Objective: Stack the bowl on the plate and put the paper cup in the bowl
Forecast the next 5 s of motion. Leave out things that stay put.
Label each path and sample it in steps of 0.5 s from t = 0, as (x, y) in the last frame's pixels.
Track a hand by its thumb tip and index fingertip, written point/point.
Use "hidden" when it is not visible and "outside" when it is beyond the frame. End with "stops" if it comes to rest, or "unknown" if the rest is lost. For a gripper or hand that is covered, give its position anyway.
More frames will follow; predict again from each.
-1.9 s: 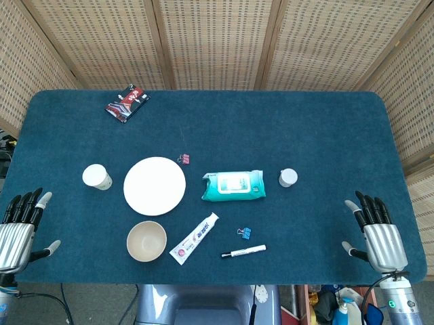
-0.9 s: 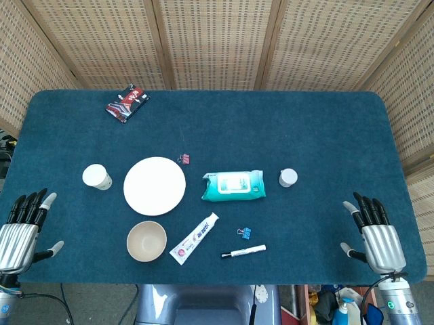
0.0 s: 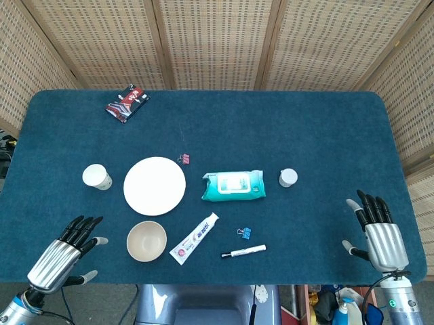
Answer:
beige bowl: (146, 241) (146, 241) (146, 241) (146, 241) (147, 241) (138, 221) (136, 199) (145, 185) (152, 183) stops
left robot hand: (96, 272)/(107, 241) (101, 277)/(111, 255) (115, 262)/(123, 248) (126, 257)/(132, 244) (132, 255)/(138, 244) (126, 238)/(131, 227) (127, 218)/(131, 206) (138, 204)/(142, 192) (145, 202)/(149, 190) (145, 204)/(152, 183) (140, 201)/(148, 171)
right robot hand: (343, 241)/(347, 200) (343, 240)/(347, 199) (342, 240)/(347, 198) (346, 239)/(351, 198) (347, 239)/(353, 198) (347, 239)/(353, 197) (348, 238)/(354, 197) (351, 238)/(358, 196) (353, 237)/(362, 195) stops

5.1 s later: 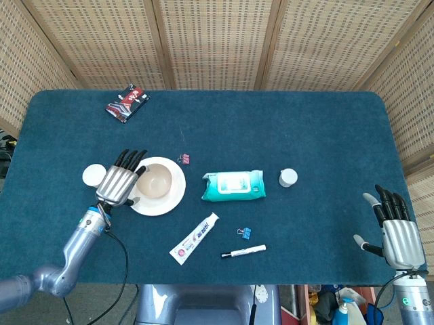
white paper cup: (97, 177) (97, 177) (97, 177) (97, 177) (97, 177) (97, 177) (97, 177) (99, 170) (118, 169) (146, 178) (149, 179)
left robot hand: (138, 199)/(146, 169) (85, 184)/(88, 166) (66, 198)/(68, 185) (74, 195)/(77, 182) (82, 191)/(84, 179) (91, 190)/(93, 177) (94, 189)/(96, 177) (95, 184)/(96, 171) (112, 183)/(114, 169) (138, 190)/(143, 177) (142, 192)/(148, 179)

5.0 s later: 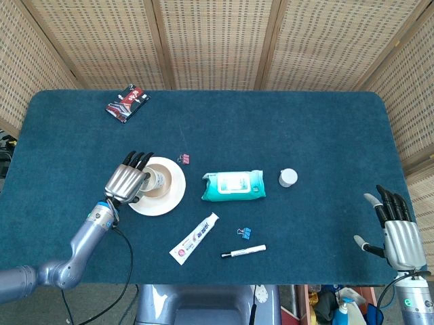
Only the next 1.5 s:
left robot hand: (142, 192)/(148, 179) (148, 192)/(153, 180) (140, 191)/(147, 170) (104, 208)/(111, 165)

